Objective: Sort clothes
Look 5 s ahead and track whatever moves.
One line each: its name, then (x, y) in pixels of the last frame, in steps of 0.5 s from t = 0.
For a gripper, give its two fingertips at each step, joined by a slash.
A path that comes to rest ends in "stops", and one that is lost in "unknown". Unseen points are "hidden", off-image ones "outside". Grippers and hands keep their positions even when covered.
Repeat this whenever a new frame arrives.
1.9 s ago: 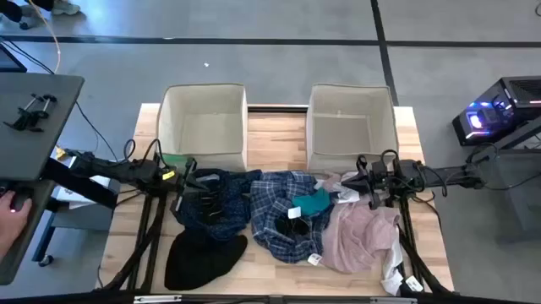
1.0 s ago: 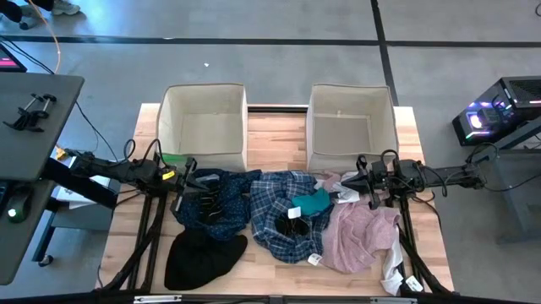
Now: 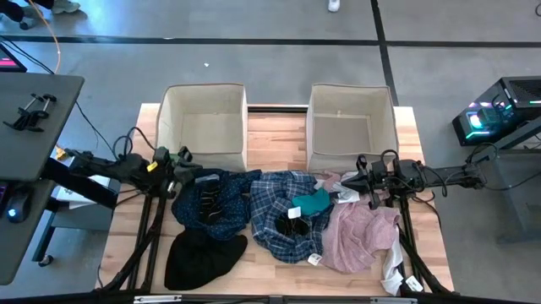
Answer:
black striped sock: (210, 205) (210, 205) (210, 205) (210, 205) (218, 203) (218, 187) (216, 168) (213, 150) stops
robot's left gripper: (203, 170)/(203, 170) (209, 192)/(208, 192) (213, 210)/(214, 212) (215, 223)/(215, 224) (217, 210)/(217, 210) (222, 122)/(222, 122) (213, 122)/(213, 122) (208, 127)/(213, 132) (223, 140)/(224, 148) (260, 197)/(256, 206) (303, 216)/(299, 224)

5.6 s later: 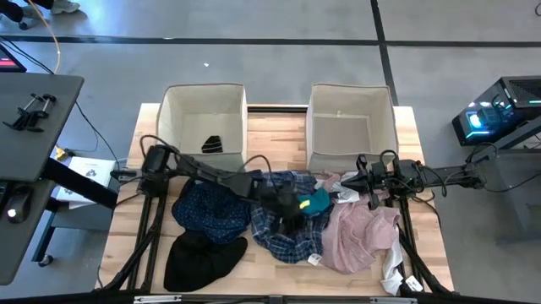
black sock with white tag: (291, 223) (257, 184) (222, 145) (203, 139) (202, 142) hidden hidden hidden hidden hidden hidden
teal sock: (312, 202) (312, 202) (312, 202) (312, 202) (312, 202) (312, 202) (311, 202) (310, 203) (320, 167) (330, 132) (337, 131)
robot's left gripper: (301, 212)/(300, 213) (285, 152)/(285, 153) (212, 113)/(212, 114) (198, 122)/(203, 126) (217, 125)/(222, 130) (249, 152)/(249, 160) (256, 159)/(257, 167) (249, 162)/(250, 170) stops
robot's right gripper: (341, 184)/(341, 184) (341, 184)/(341, 184) (341, 184)/(341, 183) (341, 183)/(341, 183) (350, 168)/(350, 168) (357, 167)/(357, 167) (326, 192)/(326, 192) (304, 209)/(306, 202) (300, 206)/(300, 206) (319, 151)/(319, 151) (352, 107)/(352, 107)

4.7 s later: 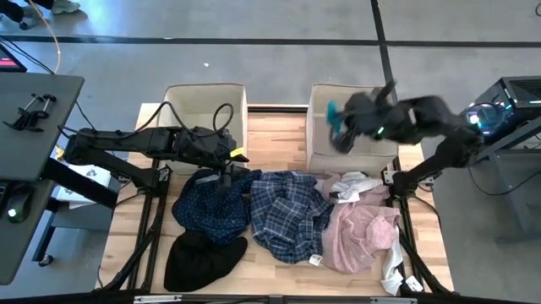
teal sock: (334, 118) (339, 139) (339, 148) stops
navy dotted shorts: (215, 203) (215, 203) (215, 203) (215, 203) (215, 203) (215, 203) (216, 202) (222, 201) (228, 199) (242, 142) (215, 110)
robot's left gripper: (249, 162)/(249, 170) (249, 162)/(249, 170) (249, 162)/(249, 170) (261, 166)/(261, 174) (269, 181)/(269, 189) (203, 207)/(206, 214) (201, 211)/(209, 219) (214, 218)/(215, 219) (228, 189)/(228, 189) (213, 106)/(213, 106) (181, 28)/(181, 28)
robot's right gripper: (338, 114)/(338, 114) (355, 120)/(356, 118) (343, 133)/(349, 127) (337, 179)/(341, 171) (345, 202)/(349, 194) (329, 186)/(333, 178) (328, 181)/(332, 173) (327, 176)/(331, 168) (318, 159)/(324, 151) stops

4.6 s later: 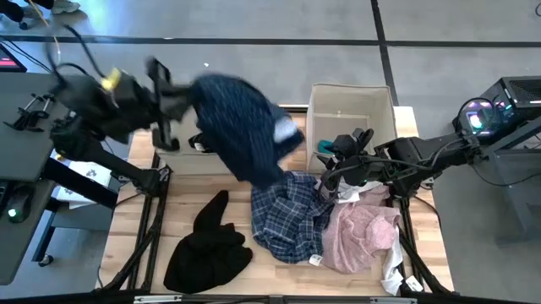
navy dotted shorts: (245, 128) (207, 106) (204, 117) (211, 131) stops
robot's left gripper: (203, 84)/(203, 84) (184, 29)/(184, 29) (208, 93)/(209, 93) (206, 132)/(207, 133) (202, 115)/(210, 120) (208, 137)/(213, 140) (204, 122)/(210, 125) (212, 101)/(215, 105) (219, 122)/(221, 128) (221, 138)/(222, 145) (221, 138)/(222, 144)
robot's right gripper: (319, 156)/(324, 149) (319, 156)/(324, 149) (319, 156)/(324, 149) (319, 156)/(324, 149) (319, 156)/(325, 149) (315, 160)/(321, 153) (314, 163)/(319, 155) (313, 149)/(317, 139) (331, 204)/(333, 195) (332, 200)/(336, 193) (333, 195)/(334, 194)

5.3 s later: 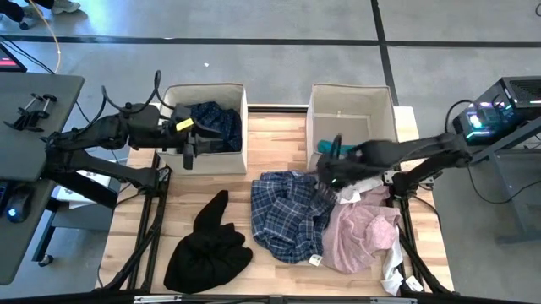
white striped sock: (326, 187) (327, 117) (335, 142) (330, 147) stops
plain white sock: (355, 191) (355, 191) (355, 191) (355, 191) (355, 191) hidden hidden hidden (340, 177) (352, 133) (359, 102)
robot's left gripper: (222, 135)/(223, 141) (223, 130)/(224, 136) (226, 131)/(227, 137) (235, 135)/(237, 142) (236, 138)/(238, 144) stops
robot's right gripper: (326, 181)/(326, 181) (333, 112)/(333, 112) (338, 122)/(344, 118) (324, 172)/(328, 166) (341, 206)/(344, 199) (345, 206)/(351, 201) (347, 200)/(350, 198) (346, 195)/(346, 195) (340, 171)/(340, 171) (346, 124)/(346, 124) (374, 81)/(374, 81)

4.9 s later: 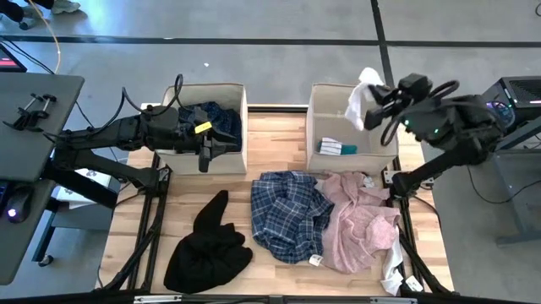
plain white sock: (361, 98) (354, 119) (347, 137) (344, 147) stops
robot's right gripper: (370, 86)/(370, 86) (371, 93)/(371, 93) (361, 126)/(361, 126) (349, 138)/(349, 138) (345, 142)/(354, 138) (339, 133)/(348, 129) (330, 133)/(336, 127) (340, 209)/(345, 203) (365, 261)/(371, 256) (386, 265)/(393, 259) (381, 275)/(387, 269)

